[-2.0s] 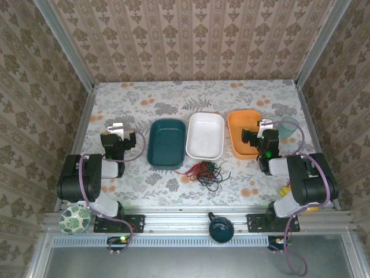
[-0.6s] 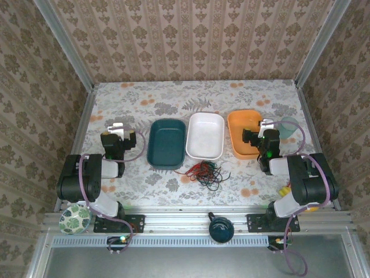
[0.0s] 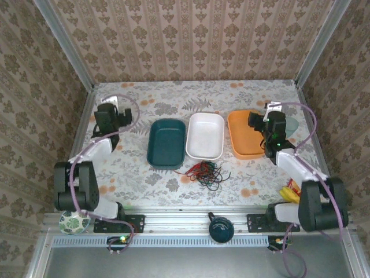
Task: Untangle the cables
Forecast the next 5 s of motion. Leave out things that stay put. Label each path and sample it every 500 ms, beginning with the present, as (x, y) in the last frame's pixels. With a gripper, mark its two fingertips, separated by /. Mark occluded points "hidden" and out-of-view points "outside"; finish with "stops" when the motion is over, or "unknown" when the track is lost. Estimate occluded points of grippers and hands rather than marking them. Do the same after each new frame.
dark teal tray: (166, 144) (166, 144) (166, 144) (166, 144) (166, 144) (166, 144) (166, 144) (166, 143) (165, 143) (161, 139) (159, 137)
white tray: (205, 136) (205, 136) (205, 136) (205, 136) (205, 136) (205, 133) (205, 131) (204, 128) (204, 125) stops
black cable: (212, 175) (212, 175) (212, 175) (212, 175) (213, 173) (218, 163) (223, 153) (230, 143) (240, 131) (248, 116) (254, 98)
black cable: (209, 175) (209, 175) (209, 175) (209, 175) (210, 174) (213, 171) (216, 167) (218, 163) (221, 159) stops
short black cable: (210, 180) (210, 180) (210, 180) (210, 179) (211, 178) (211, 174) (212, 170) (214, 166) (216, 163) (217, 165) (218, 166)
red cable: (197, 171) (197, 171) (197, 171) (198, 171) (201, 170) (203, 167) (206, 163) (209, 161) (212, 159) (213, 162) (211, 164)
green cable: (209, 172) (209, 172) (209, 172) (210, 172) (210, 171) (213, 168) (215, 164) (216, 160) (217, 156) stops
robot's left gripper: (105, 113)/(126, 111) (164, 138)/(182, 143) (177, 151)/(194, 160) (178, 157)/(195, 167) (191, 153)/(207, 164) (196, 155)/(210, 165) (199, 152)/(213, 162) (196, 148)/(212, 157) (196, 147)/(212, 155) (183, 157)/(199, 168) (183, 158)/(199, 168)
robot's right gripper: (254, 113)/(271, 115) (202, 159)/(213, 152) (204, 168)/(211, 163) (207, 171)/(211, 168) (211, 163)/(211, 163) (223, 144)/(223, 144) (240, 125)/(240, 125) (253, 114)/(253, 114) (263, 105)/(264, 105) (281, 74)/(281, 74) (282, 44)/(282, 44)

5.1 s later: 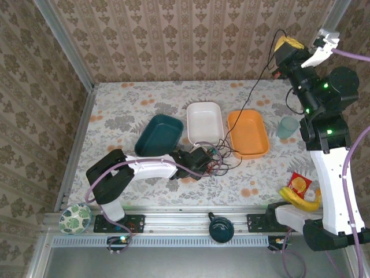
black cable: (255, 94) (265, 88) (270, 96) (264, 104) (260, 114) (254, 119) (258, 108) (269, 103) (270, 111) (262, 114) (244, 146)
black cable: (223, 159) (227, 155) (244, 155) (245, 158) (243, 162) (205, 160) (193, 158) (192, 157) (193, 157) (199, 159) (200, 160)
short black cable: (218, 165) (223, 164) (239, 164) (239, 166) (236, 167) (193, 171) (181, 172) (180, 172) (180, 171) (185, 167) (185, 164)
red cable: (210, 164) (212, 159) (226, 155) (232, 158) (230, 160) (195, 164) (181, 159) (180, 160) (181, 160) (185, 160) (188, 160)
green cable: (216, 153) (221, 150) (235, 149) (237, 156) (235, 162) (199, 159) (188, 152) (186, 152) (188, 153) (195, 155) (197, 156)
robot's left gripper: (183, 157)/(199, 168) (190, 162)/(192, 164) (189, 159)/(196, 164) (226, 147)/(237, 163) (229, 157)/(229, 157) (189, 159)/(190, 159) (169, 160)/(170, 160) (168, 161)/(168, 161) (166, 162)/(167, 162) (177, 153)/(178, 153) (179, 147)/(179, 147)
robot's right gripper: (283, 38)/(284, 38) (307, 19)/(307, 19) (305, 25)/(306, 25) (282, 48)/(283, 48) (277, 67)/(277, 68) (297, 68)/(298, 69) (342, 45)/(342, 46) outside outside (335, 10)/(336, 10) (242, 91)/(242, 91)

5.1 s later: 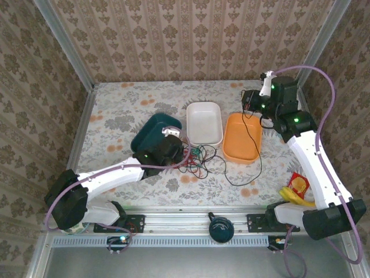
black cable: (240, 153) (238, 163) (237, 167) (237, 167) (237, 167) (239, 167) (242, 157) (243, 135) (243, 112) (237, 115) (239, 127)
robot's right gripper: (244, 95)/(245, 95) (247, 120)/(247, 120) (239, 131)/(240, 132) (234, 122)/(248, 126) (214, 169)/(226, 167) (222, 174)/(226, 173) (222, 149)/(223, 149) (238, 100)/(238, 100) (253, 85)/(253, 85) (236, 86)/(236, 86) (244, 108)/(244, 108)

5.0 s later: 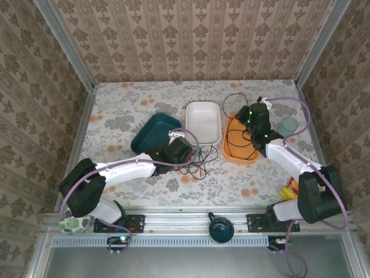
black cable: (239, 127) (241, 135) stops
black cable: (201, 160) (201, 160) (201, 160) (201, 160) (202, 155) (208, 140) (222, 122) (234, 112) (247, 103) (250, 95) (244, 115)
green cable: (197, 158) (197, 158) (197, 158) (197, 158) (198, 157) (199, 157) (202, 158) (202, 163) (200, 169) stops
robot's left gripper: (179, 151)/(179, 151) (179, 151)/(179, 151) (180, 151)/(181, 151) (183, 150)/(183, 150) (183, 149)/(184, 150) (178, 151)/(186, 153) (179, 152)/(185, 153) (181, 152)/(182, 153) (176, 152)/(186, 154) stops
robot's right gripper: (245, 108)/(245, 108) (254, 124)/(254, 125) (249, 127)/(259, 134) (199, 149)/(208, 147) (201, 151)/(201, 151) (220, 120)/(221, 120) (244, 95)/(245, 95) (255, 84)/(256, 84) (259, 83)/(260, 83) (265, 68)/(266, 68) (250, 115)/(250, 115)

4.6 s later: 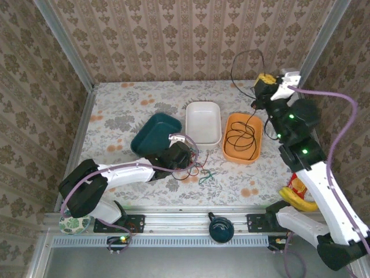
black cable: (247, 97) (243, 119) (240, 138) stops
short black cable: (182, 170) (182, 170) (182, 170) (182, 170) (181, 172) (181, 172) (181, 172) (180, 170) (183, 141) (215, 115) (241, 124)
robot's left gripper: (175, 152)/(186, 154) (175, 152)/(186, 154) (175, 152)/(187, 154) (175, 152)/(187, 154) (170, 145)/(186, 147) (136, 153)/(152, 146) (124, 160)/(141, 151) (120, 162)/(137, 153) (133, 154)/(150, 147) (158, 146)/(176, 146) (165, 146)/(183, 147)
robot's right gripper: (261, 75)/(261, 75) (250, 120)/(250, 120) (247, 136)/(247, 136) (245, 126)/(256, 132) (201, 152)/(210, 149) (170, 186)/(174, 177) (170, 185)/(174, 177) (169, 172)/(171, 169) (176, 145)/(176, 145) (207, 111)/(207, 111) (236, 123)/(236, 123)

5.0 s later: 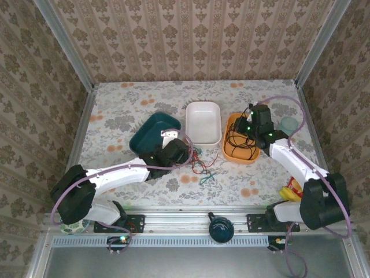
short black cable: (241, 124) (242, 129) (243, 134) stops
green cable: (203, 167) (203, 167) (203, 167) (203, 167) (203, 167) (204, 168) (205, 168) (204, 168) (207, 159) (208, 152) (207, 150)
robot's left gripper: (165, 146)/(183, 147) (166, 146)/(183, 147) (169, 146)/(187, 148) (170, 145)/(187, 148) (169, 144)/(187, 147) (168, 144)/(186, 147) (179, 145)/(195, 152) (176, 144)/(192, 150) (184, 146)/(198, 153) (197, 151)/(206, 156) (203, 152)/(204, 153)
robot's right gripper: (236, 122)/(236, 123) (236, 131)/(246, 134) (206, 160)/(215, 157) (210, 175)/(219, 172) (211, 179)/(220, 176) (215, 175)/(215, 175) (212, 167)/(219, 166) (212, 176)/(214, 176) (217, 156)/(217, 156) (213, 152)/(214, 152) (214, 152)/(214, 152)

